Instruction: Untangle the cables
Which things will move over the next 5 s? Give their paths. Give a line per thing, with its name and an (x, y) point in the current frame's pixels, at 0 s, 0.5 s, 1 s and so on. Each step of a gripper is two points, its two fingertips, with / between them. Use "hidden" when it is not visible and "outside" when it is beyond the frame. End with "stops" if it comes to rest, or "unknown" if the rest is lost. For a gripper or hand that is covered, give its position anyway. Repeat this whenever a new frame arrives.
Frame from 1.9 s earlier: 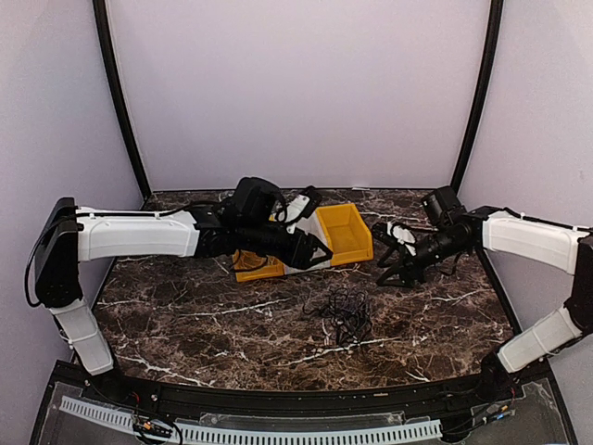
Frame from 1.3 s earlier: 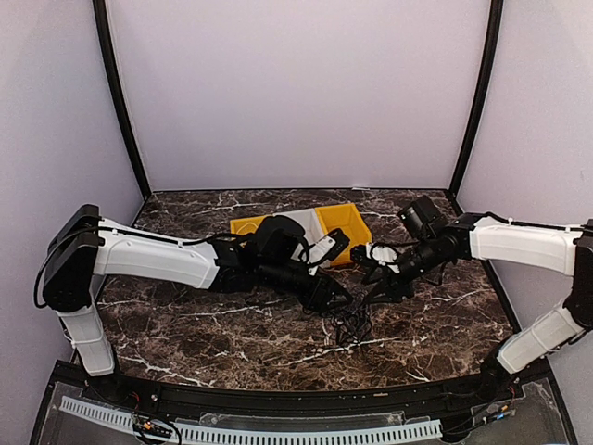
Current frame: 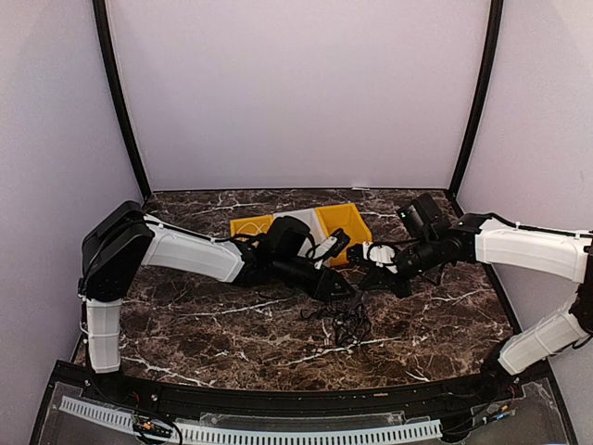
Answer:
thin black cable: (343, 311) (344, 310) (349, 275) (359, 210) (357, 195) (341, 182) (318, 166) (305, 152) (305, 137) (308, 126) (310, 156)
thick flat black cable: (348, 322) (348, 322) (347, 320) (344, 321) (339, 330) stops
thin black cable: (347, 319) (347, 320) (345, 319) (342, 321) (338, 329) stops
thin dark blue cable: (347, 311) (347, 312) (345, 313) (342, 317) (340, 323) stops
robot's left gripper: (347, 291)/(354, 295) (353, 296)/(354, 297) (350, 298)/(350, 299) (342, 309)/(343, 309) (330, 308)/(332, 310) (318, 281)/(325, 287) (294, 281)/(303, 286) (253, 277)/(264, 281) (242, 275)/(254, 279) (241, 279)/(254, 282) (240, 282)/(253, 285)
robot's right gripper: (361, 288)/(361, 288) (363, 293)/(363, 292) (357, 213)/(357, 213) (372, 133)/(372, 133) (374, 121)/(374, 121) (402, 15)/(402, 15) (352, 51)/(352, 51) (324, 84)/(324, 84) (333, 46)/(333, 46) (331, 54)/(331, 54) (322, 99)/(322, 99)

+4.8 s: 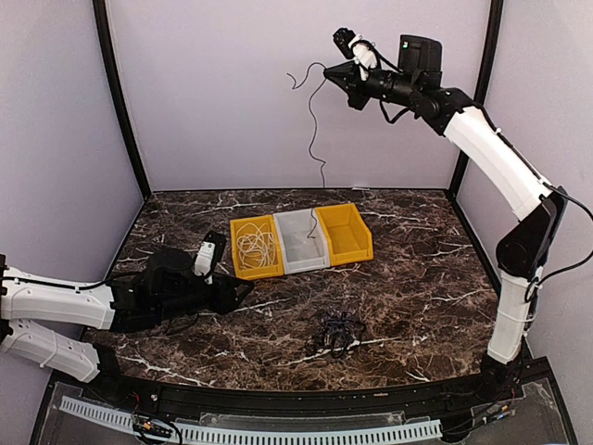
thin black cable: (314, 141) (303, 187) (300, 200) (299, 198) (297, 231) (300, 235) (300, 240) (304, 244) (306, 248) stops
robot's left gripper: (240, 281)/(253, 285) (240, 283)/(252, 287) (238, 285)/(251, 289) (239, 285)/(251, 288) (236, 288)/(248, 292) (234, 286)/(247, 290) (233, 288)/(246, 291) (234, 290)/(248, 294) (265, 285)/(277, 293) (314, 308)/(322, 323) (326, 308)/(338, 323)
robot's right gripper: (326, 74)/(326, 74) (314, 151)/(314, 151) (305, 173)/(305, 173) (307, 157)/(307, 157) (304, 197)/(304, 197) (323, 196)/(323, 196) (308, 219)/(308, 219) (310, 232)/(316, 224) (347, 244)/(353, 231) (370, 321)/(369, 308) (364, 330)/(364, 320)

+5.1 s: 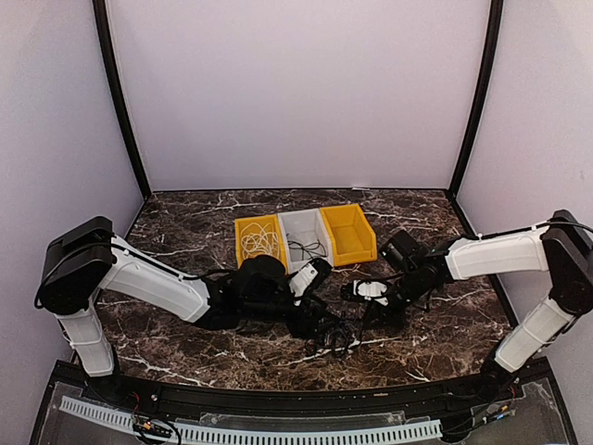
thick flat black cable: (337, 334) (327, 306) (317, 300) (318, 309) (323, 309) (323, 304) (323, 263) (343, 194) (345, 221) (339, 255) (345, 229)
thin black cable: (335, 334) (325, 302) (315, 299) (316, 313) (320, 313) (321, 312) (314, 303) (312, 250) (330, 277) (320, 299) (323, 301)
thin dark blue cable: (337, 328) (326, 301) (313, 296) (313, 305) (317, 302) (317, 304) (307, 308) (294, 306) (293, 312) stops
robot's left gripper: (326, 307)/(338, 322) (312, 303)/(324, 318) (306, 258)/(322, 275) (323, 278)/(331, 290) (314, 285)/(325, 301) (326, 275)/(336, 288) (317, 297)/(323, 304) (287, 311)/(292, 316) (268, 293)/(281, 307) (301, 276)/(317, 293) (324, 288)/(327, 291)
robot's right gripper: (365, 327)/(365, 321) (356, 302)/(356, 301) (328, 286)/(327, 285) (335, 298)/(335, 297) (333, 289)/(332, 288) (328, 286)/(327, 285) (334, 214)/(334, 212) (375, 124)/(375, 122) (360, 168)/(360, 167) (357, 206)/(356, 205) (357, 207)/(356, 206)

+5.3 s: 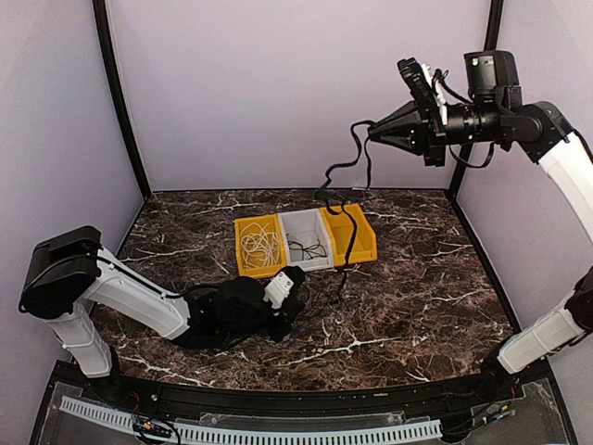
thick flat black cable: (347, 192) (353, 134) (354, 116) (324, 216) (335, 195) (334, 195) (348, 165) (356, 133) (308, 167) (311, 182) (310, 164)
thin black cable: (320, 299) (303, 274) (287, 263) (307, 285) (313, 304) (319, 308) (312, 309) (301, 308) (294, 306) (292, 303) (292, 302)
robot's left gripper: (303, 305)/(303, 305) (261, 316)/(261, 317) (228, 324)/(229, 325) (251, 299)/(266, 313) (317, 280)/(333, 296) (326, 287)/(338, 302) (326, 318)/(330, 324) (313, 311)/(322, 325) (274, 280)/(288, 296) (231, 283)/(246, 294) (227, 286)/(246, 297)
robot's right gripper: (370, 135)/(370, 133) (383, 59)/(383, 58) (388, 42)/(389, 41) (336, 172)/(336, 171) (354, 138)/(353, 136) (357, 137)/(357, 136) (369, 104)/(369, 103) (367, 96)/(367, 95) (336, 120)/(336, 119) (321, 129)/(321, 128) (320, 108)/(321, 108)

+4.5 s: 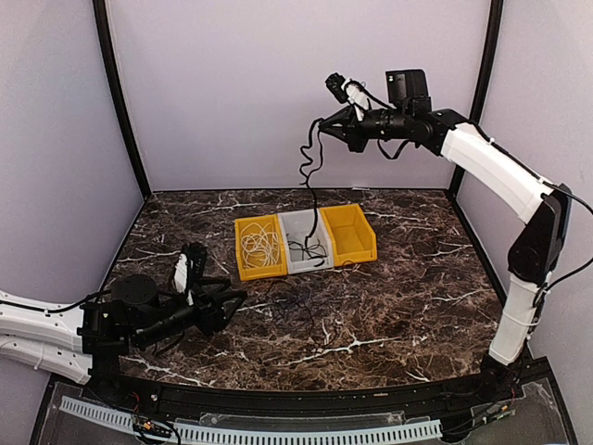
thick flat black cable: (311, 183) (310, 162) (305, 207) (304, 230) stops
robot's left gripper: (230, 282)/(246, 294) (227, 286)/(246, 296) (225, 284)/(244, 295) (226, 286)/(246, 296) (227, 289)/(248, 300) (228, 288)/(249, 299) (230, 287)/(252, 297) (249, 284)/(274, 297) (260, 277)/(281, 283) (239, 294)/(259, 296) (231, 290)/(252, 293)
robot's right gripper: (321, 127)/(321, 127) (319, 112)/(320, 112) (316, 178)/(316, 178) (312, 214)/(312, 213) (315, 223)/(316, 222) (314, 205)/(314, 205) (310, 221)/(313, 217) (336, 214)/(344, 200) (340, 280)/(341, 266) (299, 298)/(298, 283) (289, 301)/(288, 291)

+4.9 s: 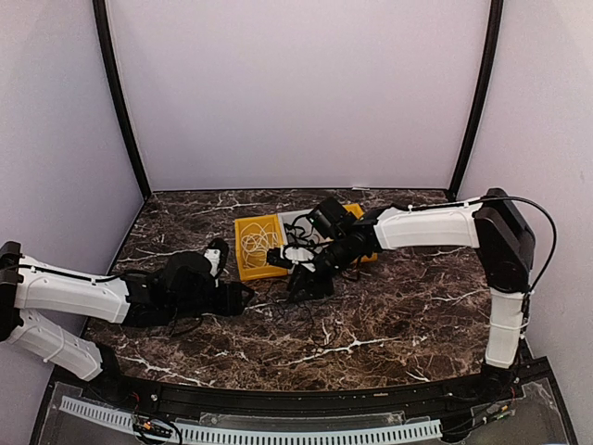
thin black cable: (292, 302) (292, 302) (292, 294) (297, 279) (317, 228) (346, 153) (320, 188) (311, 208) (306, 227) (305, 236) (305, 237)
robot's left gripper: (232, 290)/(253, 293) (226, 286)/(248, 288) (231, 289)/(252, 298) (275, 249)/(293, 270) (315, 269)/(325, 280) (301, 278)/(316, 291) (267, 274)/(283, 286) (239, 273)/(256, 283) (233, 273)/(251, 283) stops
robot's right gripper: (290, 301)/(290, 291) (288, 306)/(288, 295) (291, 299)/(291, 298) (288, 260)/(288, 260) (318, 199)/(318, 198) (345, 120)/(345, 120) (321, 146)/(321, 146) (307, 178)/(307, 177) (303, 200)/(303, 200) (296, 204)/(296, 204) (298, 201)/(298, 201)

